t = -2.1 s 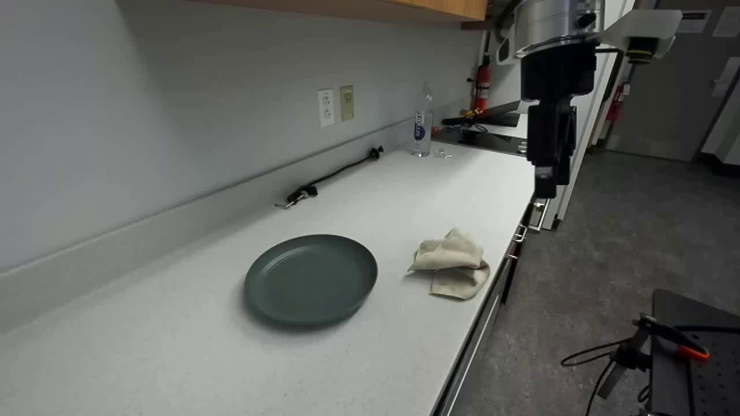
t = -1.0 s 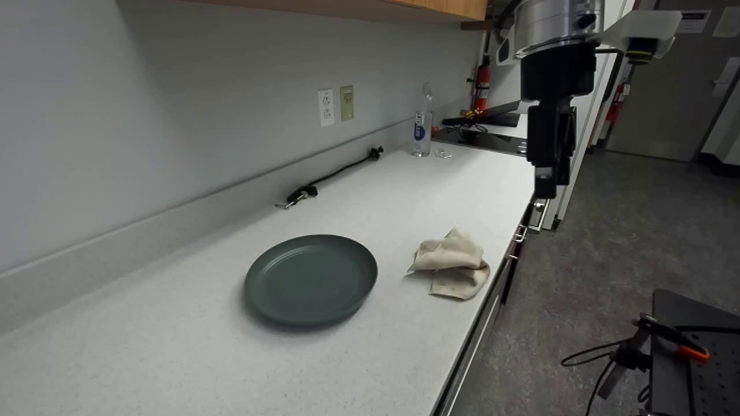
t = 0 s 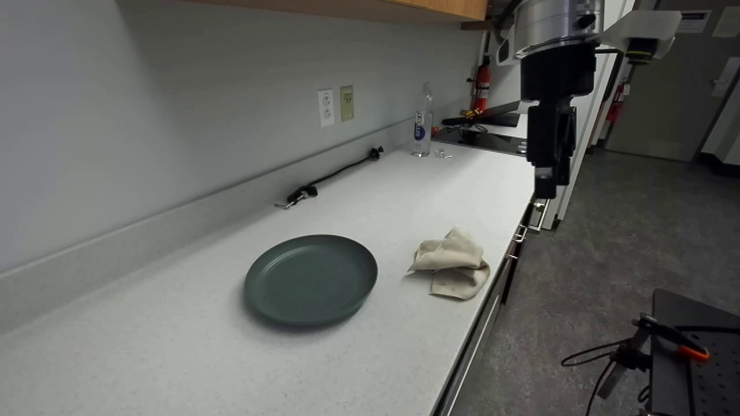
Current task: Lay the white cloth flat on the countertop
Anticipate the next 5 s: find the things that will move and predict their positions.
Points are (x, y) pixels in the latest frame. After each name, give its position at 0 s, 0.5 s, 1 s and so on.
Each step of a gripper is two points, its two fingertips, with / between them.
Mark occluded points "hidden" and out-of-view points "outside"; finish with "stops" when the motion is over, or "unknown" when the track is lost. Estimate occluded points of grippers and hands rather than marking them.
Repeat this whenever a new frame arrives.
gripper: (560, 184)/(546, 197) (560, 184)/(546, 197) (560, 185)/(546, 198) (549, 194)/(531, 208) (509, 197)/(485, 210) (476, 194)/(443, 203) (477, 200)/(440, 204) (483, 210)/(444, 213) (486, 214)/(447, 217) (486, 222)/(448, 225) (484, 229)/(445, 232)

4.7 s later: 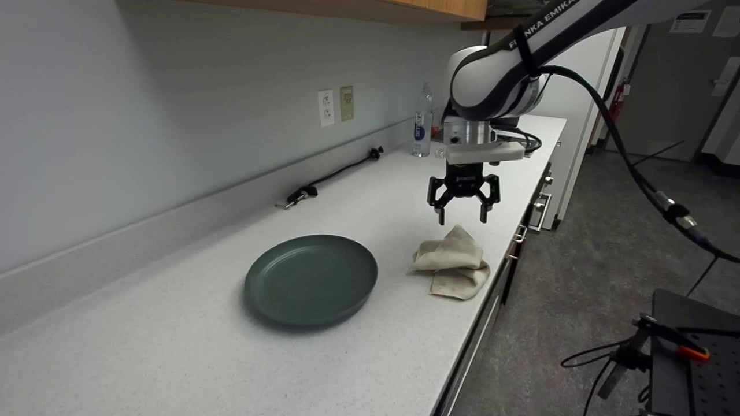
stained white cloth: (452, 263) (452, 263) (452, 263) (452, 263) (453, 263) (454, 262) (451, 254) (457, 244) (464, 233) (469, 224) (469, 223)
gripper: (482, 221)/(444, 224) (486, 234)/(448, 237) (486, 241)/(453, 244) (489, 237)/(450, 242) (493, 241)/(461, 246) (486, 244)/(476, 246) (476, 229)/(476, 229) (474, 187)/(473, 188) (475, 162)/(474, 162) (475, 156)/(475, 156) (475, 155)/(475, 155)

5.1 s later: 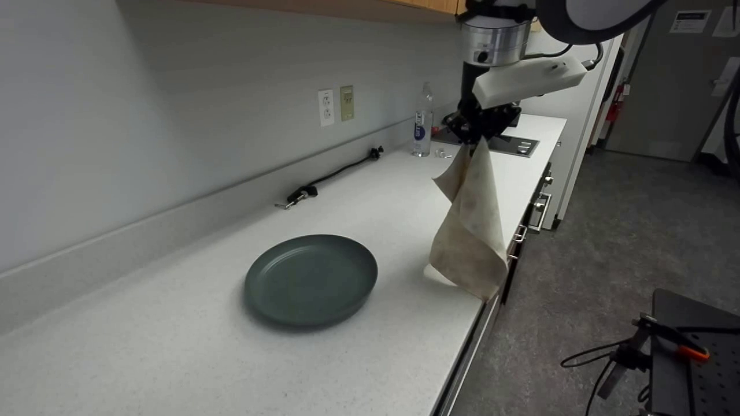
stained white cloth: (469, 223) (446, 205) (422, 188) (409, 176) (436, 192) (460, 206) (467, 210) (472, 212) (474, 217) stops
gripper: (475, 155)/(475, 155) (463, 139)/(462, 139) (435, 118)/(435, 118) (421, 117)/(420, 117) (459, 138)/(458, 138) (480, 174)/(479, 174) (507, 183)/(506, 183) (513, 184)/(508, 183) (516, 170)/(490, 166) (496, 164)/(461, 157) (465, 174)/(452, 170)

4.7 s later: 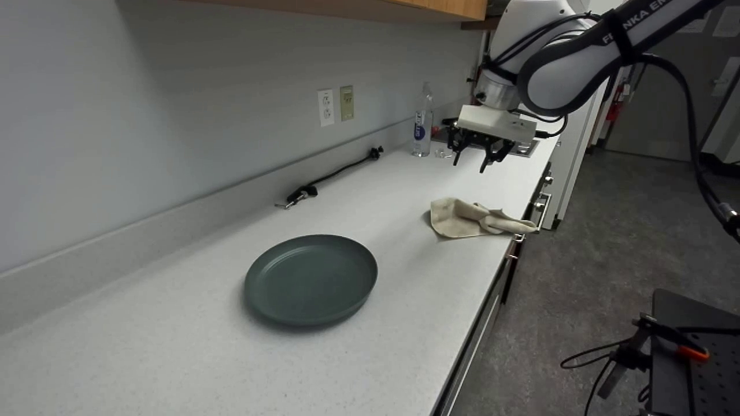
stained white cloth: (475, 220) (475, 220) (475, 220) (475, 220) (475, 220) (475, 220) (475, 220) (475, 220) (474, 220) (462, 225) (443, 231)
gripper: (481, 169)/(455, 163) (453, 177)/(449, 176) (450, 194)/(450, 194) (447, 209)/(446, 209) (449, 212)/(448, 212) (454, 220)/(453, 220) (453, 225)/(453, 225) (447, 222)/(447, 222) (448, 228)/(447, 228) (434, 234)/(434, 234) (410, 242)/(409, 242)

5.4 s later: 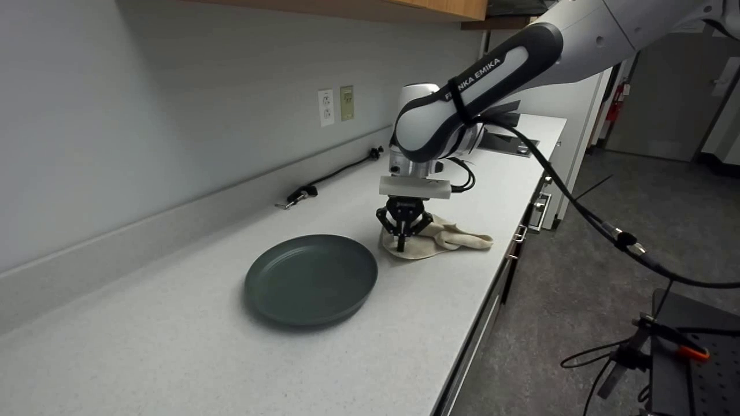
gripper: (402, 250)/(401, 250) (403, 255)/(403, 255) (410, 239)/(409, 239) (437, 228)/(437, 228) (478, 211)/(456, 213) (500, 199)/(467, 208) (503, 197)/(471, 207) (501, 200)/(472, 212) (489, 203)/(471, 218) (474, 208)/(459, 224) (466, 215)/(452, 231)

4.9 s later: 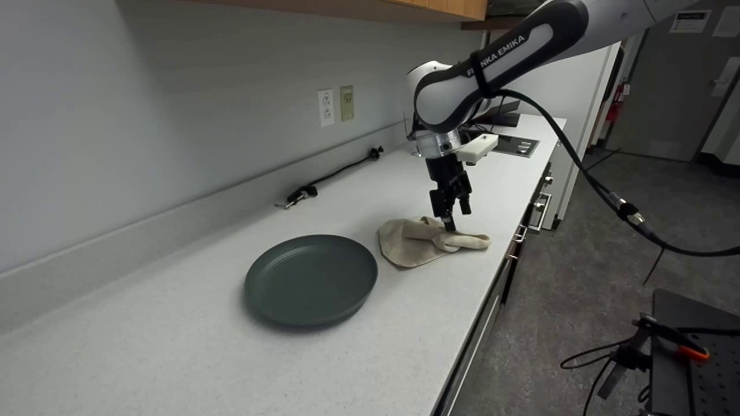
stained white cloth: (424, 242) (424, 242) (424, 242) (426, 241) (434, 235) (444, 226) (455, 219) (463, 215) (464, 220) stops
gripper: (467, 214)/(453, 230) (465, 218)/(452, 233) (464, 224)/(456, 234) (461, 229)/(461, 229) (470, 208)/(470, 209) (481, 188)/(481, 189) (484, 178)/(483, 179) (485, 167)/(484, 168) (489, 164)/(480, 171) (473, 168)/(451, 182) (436, 197)/(428, 201)

